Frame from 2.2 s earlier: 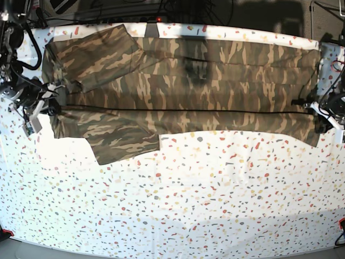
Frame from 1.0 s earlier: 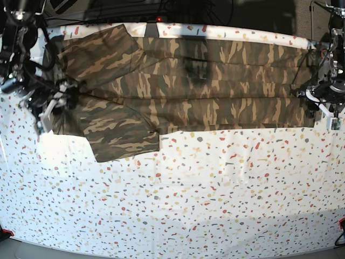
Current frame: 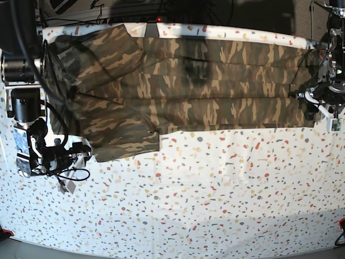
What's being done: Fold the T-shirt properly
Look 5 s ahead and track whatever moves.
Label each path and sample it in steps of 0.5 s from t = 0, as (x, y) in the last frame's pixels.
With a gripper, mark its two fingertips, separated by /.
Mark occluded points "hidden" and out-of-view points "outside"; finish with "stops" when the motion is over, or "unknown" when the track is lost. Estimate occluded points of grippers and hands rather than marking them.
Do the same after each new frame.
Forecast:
robot's left gripper: (326, 120)/(310, 120) (326, 120)/(310, 120) (326, 120)/(310, 120) (326, 120)/(310, 119) (326, 119)/(310, 119) (326, 119)/(310, 119) (326, 118)/(310, 117) (335, 110)/(321, 109) (327, 93)/(318, 95) (308, 91)/(303, 95) (304, 91)/(299, 95)
robot's right gripper: (95, 159)/(85, 161) (114, 155)/(104, 158) (110, 155)/(110, 155) (121, 158)/(121, 159) (147, 108)/(146, 109) (154, 81)/(154, 82) (172, 75)/(164, 90) (123, 120)/(111, 131) (114, 125)/(101, 135) stops

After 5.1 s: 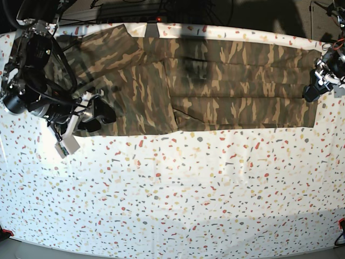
camouflage T-shirt: (178, 84) (179, 84) (193, 83) (208, 84) (207, 87) (195, 87) (183, 86) (173, 85) (167, 85) stops
robot's left gripper: (301, 90)/(297, 92) (300, 93)/(299, 93) (311, 93)/(311, 94) (336, 91)/(336, 91) (339, 124)/(339, 124) (308, 109)/(307, 109) (223, 103)/(222, 103) (194, 103)/(193, 103) (183, 104)/(172, 99) (212, 77)/(197, 64) (211, 73)/(194, 61)
robot's right gripper: (114, 125)/(101, 135) (113, 125)/(101, 135) (114, 125)/(101, 135) (118, 126)/(106, 136) (118, 126)/(105, 136) (125, 127)/(112, 136) stops

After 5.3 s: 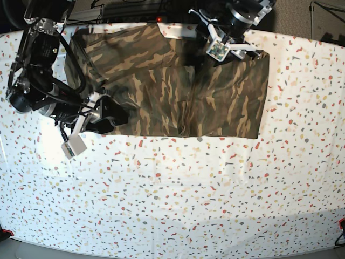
robot's left gripper: (213, 66)/(197, 56) (208, 66)/(207, 65) (186, 73)/(185, 73) (183, 73)/(169, 63) (226, 91)/(210, 84) (284, 103)/(269, 102) (286, 96)/(273, 95) (281, 96)/(268, 96) (281, 96)/(268, 96) (284, 93)/(271, 93) (275, 87)/(263, 85)
robot's right gripper: (125, 127)/(112, 137) (125, 127)/(112, 136) (125, 127)/(112, 136) (125, 126)/(112, 135) (116, 122)/(104, 132) (92, 102)/(81, 112) (67, 89)/(56, 93) (83, 81)/(73, 84) (95, 83)/(92, 84) (83, 94)/(83, 94) (107, 102)/(107, 103)

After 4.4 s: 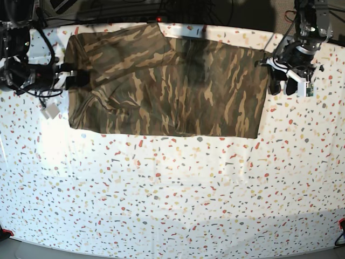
camouflage T-shirt: (167, 84) (172, 87) (178, 91) (201, 91) (205, 92) (209, 91) (208, 91) (208, 91) (207, 91) (205, 91) (208, 91)
robot's left gripper: (283, 94)/(270, 94) (276, 86)/(264, 85) (259, 88)/(247, 85) (259, 88)/(246, 85) (259, 88)/(247, 85) (261, 89)/(249, 85) (302, 101)/(289, 98) (316, 111)/(303, 109) (252, 82)/(248, 80) (253, 63)/(249, 62) (266, 87)/(262, 87)
robot's right gripper: (88, 89)/(88, 89) (96, 99)/(96, 100) (146, 110)/(146, 111) (220, 106)/(220, 107) (251, 115)/(250, 116) (263, 98)/(262, 99) (285, 107)/(277, 117) (252, 138)/(243, 148) (203, 139)/(203, 139) (183, 123)/(183, 123) (206, 118)/(206, 118)

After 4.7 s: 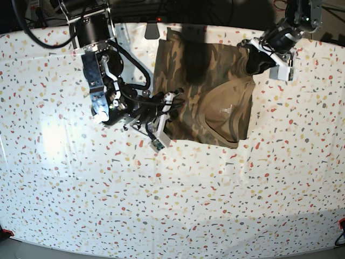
camouflage T-shirt: (204, 90) (211, 91) (218, 93) (224, 90) (239, 87) (249, 85) (248, 86) (248, 91) (239, 95) (237, 97) (235, 100)
robot's left gripper: (250, 69)/(246, 68) (291, 92)/(287, 92) (297, 102)/(293, 101) (245, 68)/(242, 67) (280, 79)/(276, 78) (304, 101)/(300, 101) (306, 73)/(302, 73) (294, 85)/(291, 85) (269, 110)/(266, 110) (287, 133)/(284, 132) (288, 128)/(285, 128)
robot's right gripper: (191, 116)/(191, 116) (192, 135)/(191, 135) (180, 139)/(180, 139) (175, 111)/(175, 111) (197, 87)/(197, 88) (202, 82)/(202, 83) (203, 83)/(202, 83) (204, 83)/(203, 83) (194, 80)/(193, 81) (192, 73)/(191, 73) (194, 87)/(193, 88)

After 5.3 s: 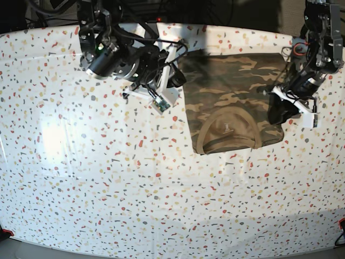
robot's left gripper: (274, 123)/(271, 123) (287, 131)/(284, 131) (293, 135)/(291, 135) (275, 124)/(272, 123) (275, 123)/(273, 123) (293, 96)/(290, 96) (315, 36)/(312, 36) (312, 0)/(310, 0) outside outside unknown
robot's right gripper: (194, 87)/(193, 88) (191, 83)/(190, 84) (192, 86)/(192, 86) (190, 85)/(190, 85) (190, 84)/(189, 85) (186, 76)/(185, 76) (155, 24)/(154, 25) outside outside outside unknown

